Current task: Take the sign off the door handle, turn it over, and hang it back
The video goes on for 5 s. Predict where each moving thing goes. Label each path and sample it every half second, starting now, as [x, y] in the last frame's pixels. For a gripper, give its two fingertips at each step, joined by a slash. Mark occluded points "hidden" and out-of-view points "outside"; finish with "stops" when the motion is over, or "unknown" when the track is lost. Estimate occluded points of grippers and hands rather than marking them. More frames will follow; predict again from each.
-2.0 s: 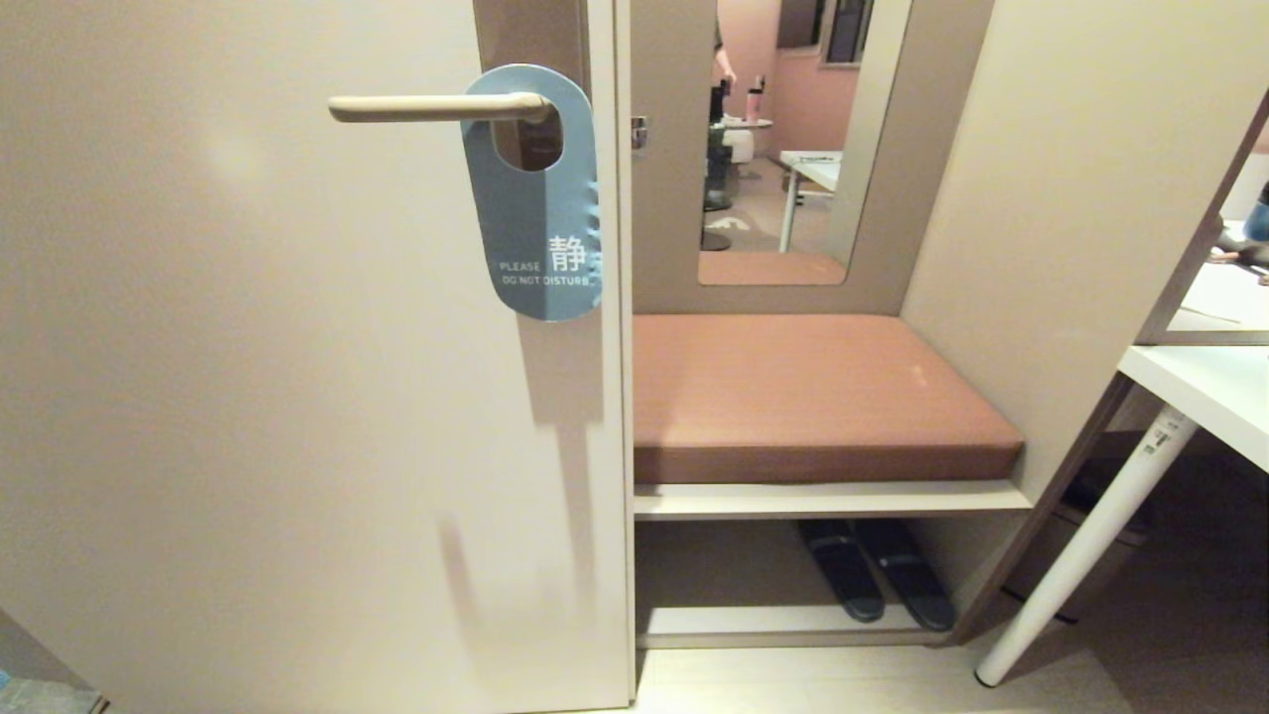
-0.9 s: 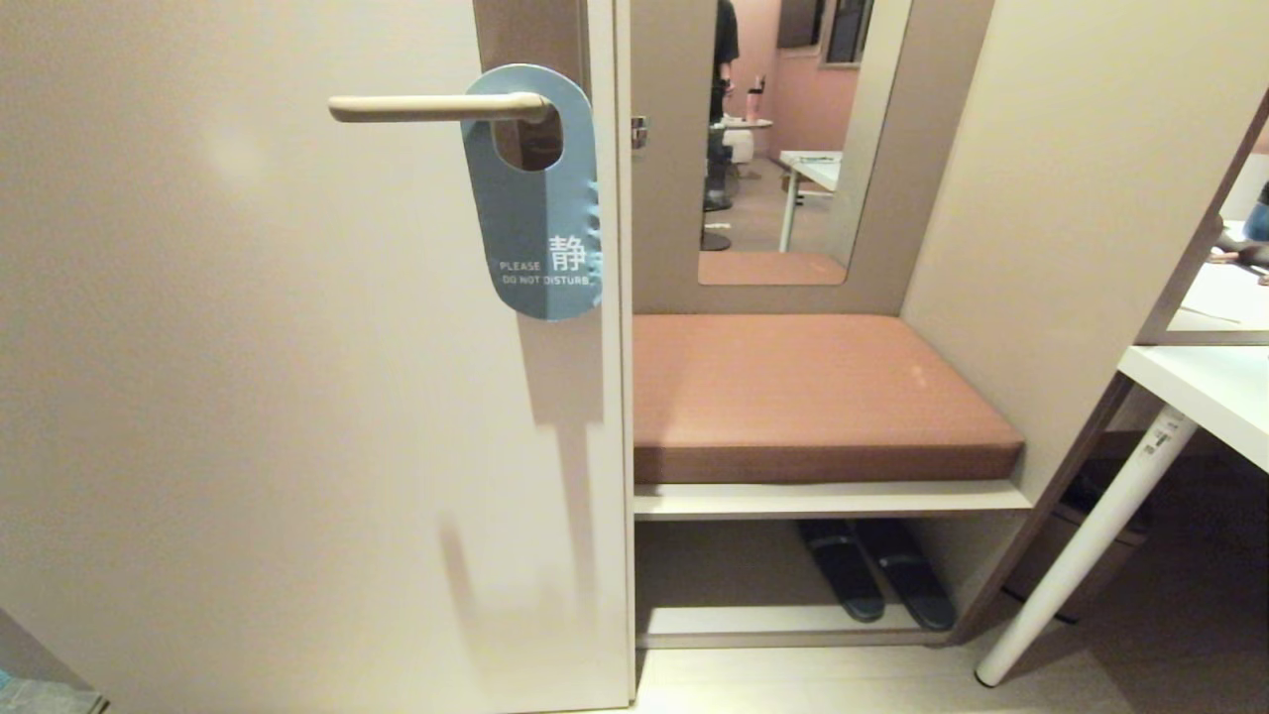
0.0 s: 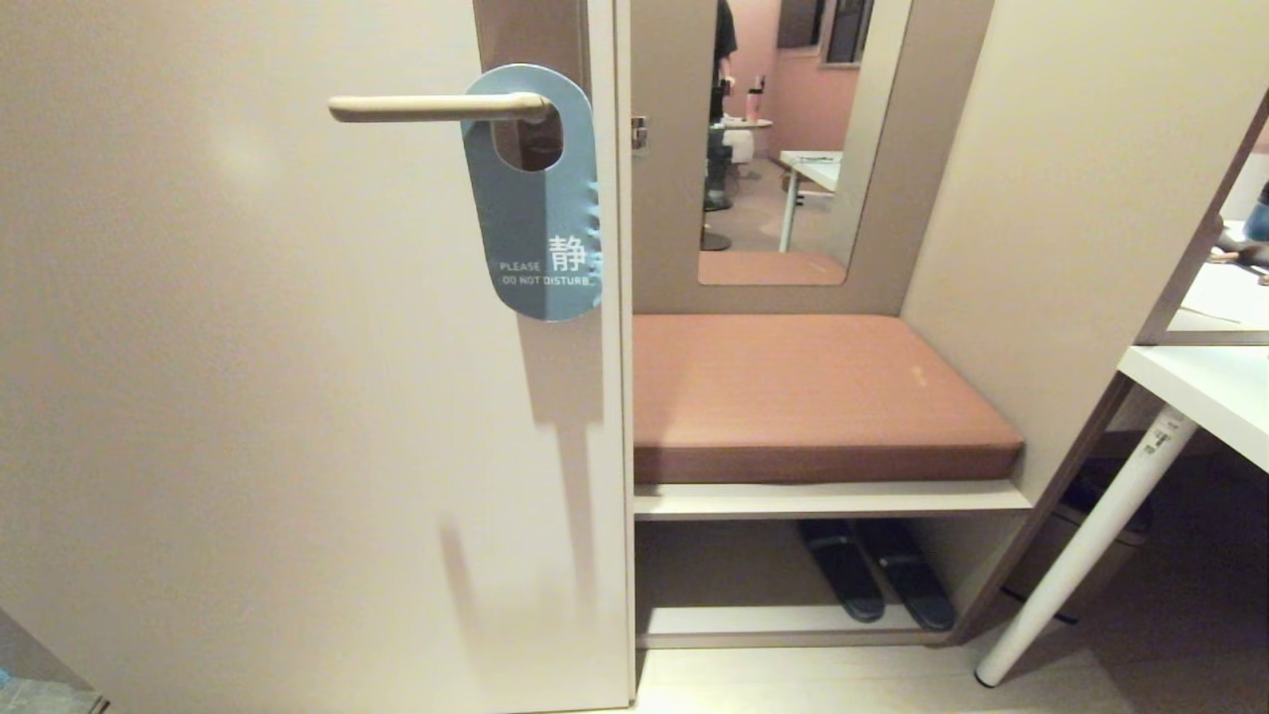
blue do-not-disturb sign: [533, 194] [533, 194] [594, 194] [621, 194] [642, 193] [662, 192] stops
robot's right gripper: outside outside outside outside outside outside outside outside outside [1063, 174]/[1064, 173] [951, 197]/[950, 196]

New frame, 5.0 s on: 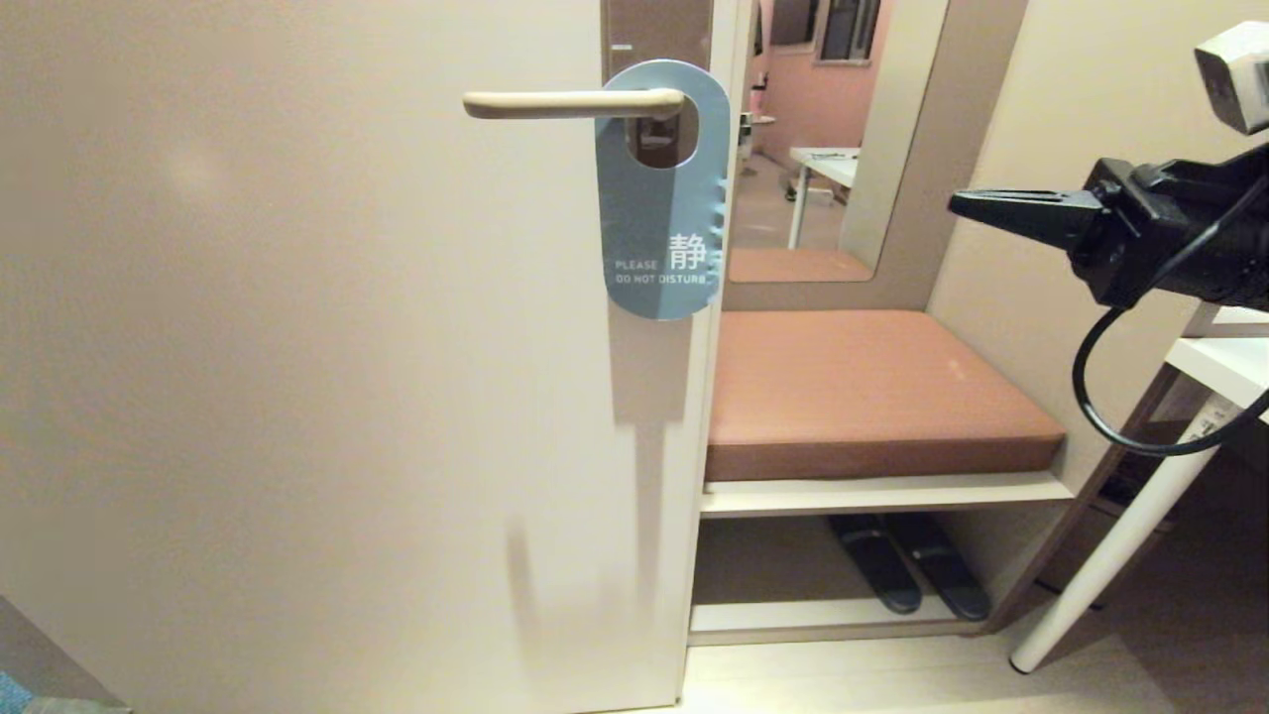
robot's right gripper: [951, 197]/[950, 196] [840, 250]/[839, 249] [815, 286]/[807, 248] [771, 291]/[762, 236] [741, 295]/[736, 233] [720, 298]/[718, 236] [682, 297]/[682, 230] [668, 298]/[668, 231] [644, 283]/[647, 219] [632, 283]/[636, 219] [625, 276]/[629, 210]

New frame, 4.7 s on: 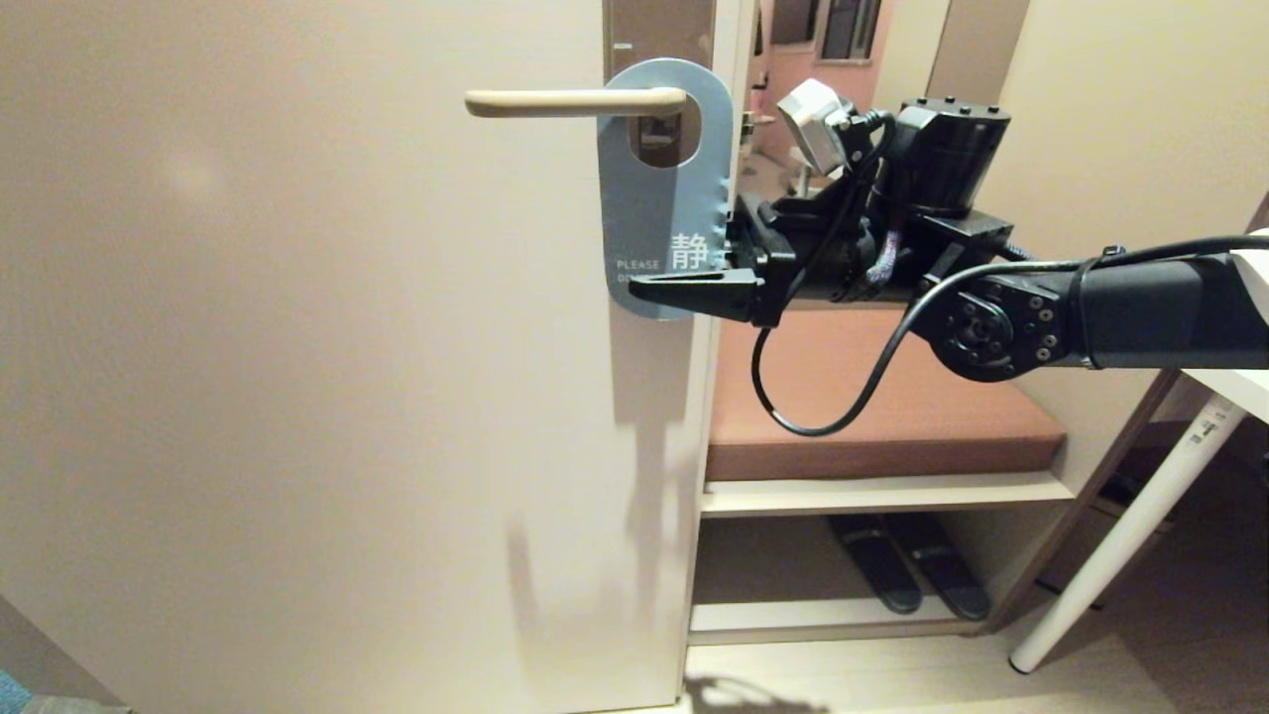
blue do-not-disturb sign: [662, 192] [663, 194] [664, 196] [671, 195] [674, 190] [681, 187] [686, 182] [685, 176] [690, 178] stops
robot's right gripper: [627, 280]/[631, 214] [625, 276]/[629, 210] [629, 264]/[631, 228] [641, 246]/[641, 244] [647, 238]/[648, 237] [660, 228]/[661, 226] [660, 233]/[662, 231] [660, 220]/[662, 218] [668, 219]/[669, 218] [676, 213]/[679, 212] [693, 192]/[695, 190]

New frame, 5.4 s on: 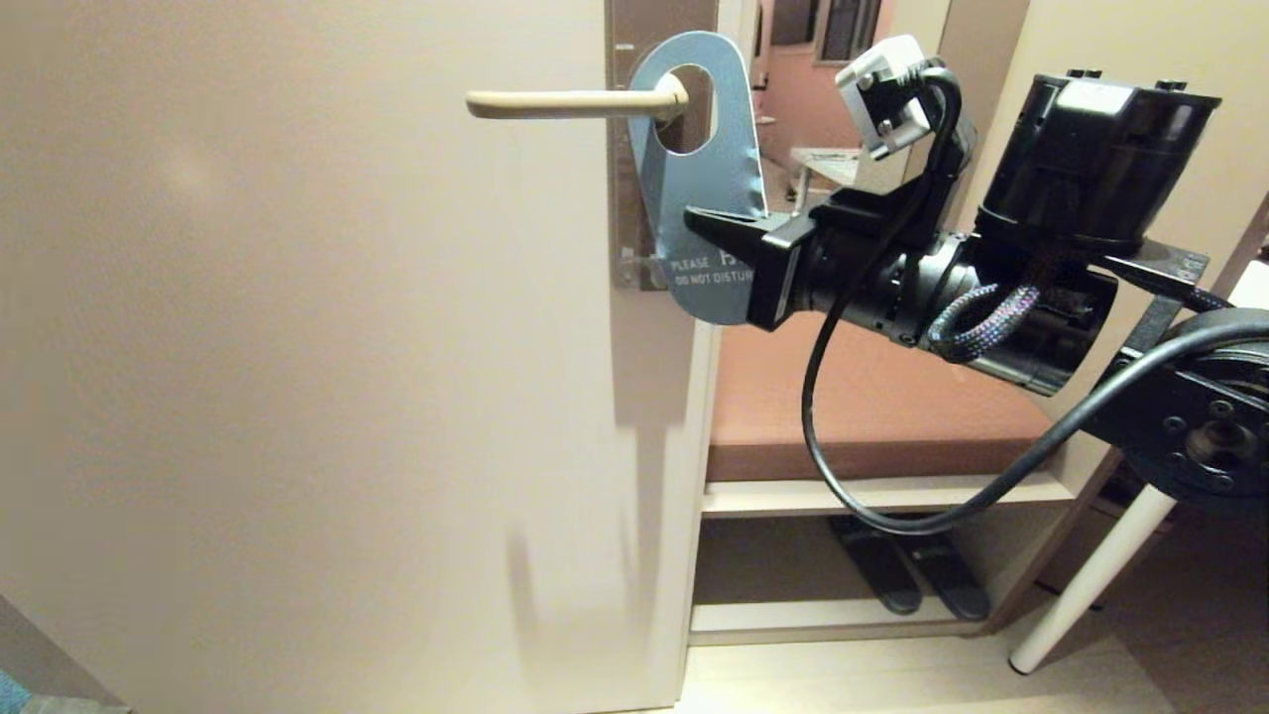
blue do-not-disturb sign: [700, 180] [681, 189] [656, 198] [648, 196] [625, 182] [607, 181] [579, 175] [551, 161] [527, 156] [498, 166] [484, 172]
robot's right gripper: [690, 211]/[693, 209] [662, 209]/[665, 208] [631, 208]/[634, 206] [626, 220]/[629, 218] [615, 206]/[618, 205] [607, 206]/[610, 205] [577, 201]/[580, 200] [549, 189]/[552, 188] [516, 193]/[520, 192] [495, 199]/[499, 198] [466, 211]/[471, 210]

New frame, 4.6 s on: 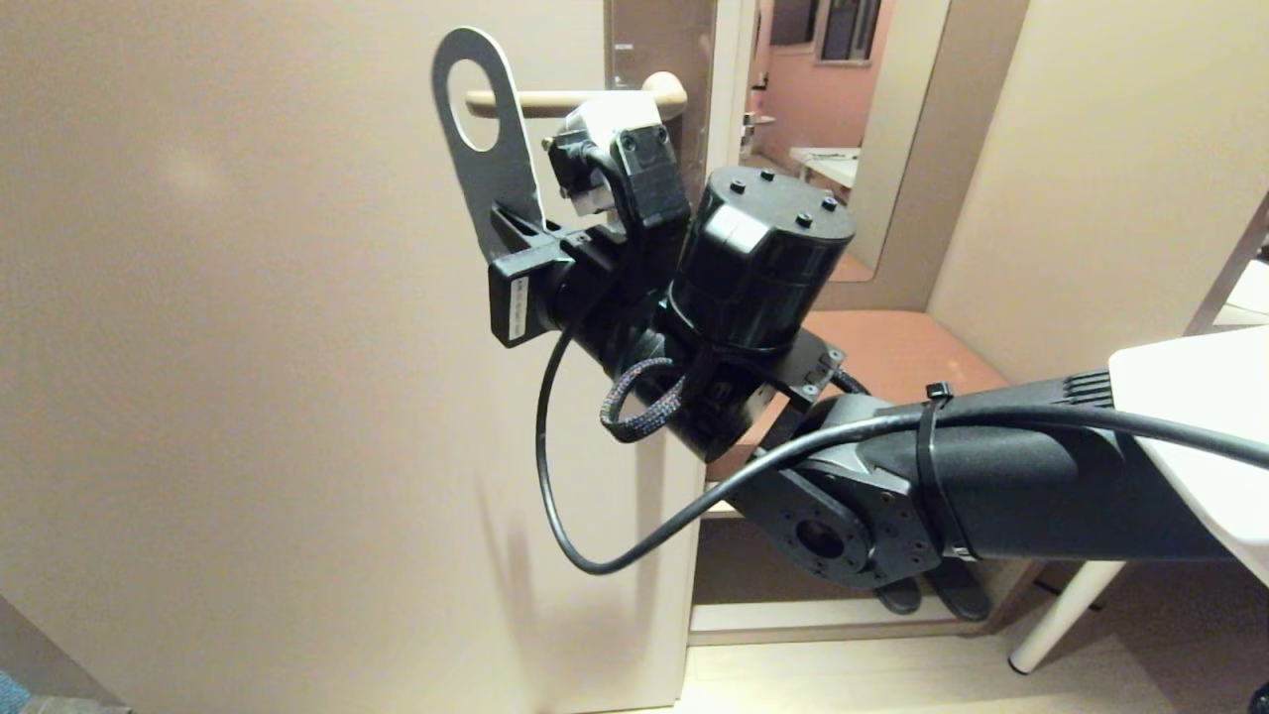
blue do-not-disturb sign: [492, 169] [482, 173] [500, 176] [543, 180] [605, 186] [829, 177] [1105, 183] [1258, 321] [1267, 535] [1259, 642] [1267, 688]
robot's right gripper: [487, 203]/[491, 202] [466, 208]/[470, 207] [492, 212]/[496, 211] [541, 218]/[545, 216] [605, 228]/[609, 226] [779, 242]/[783, 240] [1085, 206]/[1089, 204] outside outside [1266, 701]/outside outside

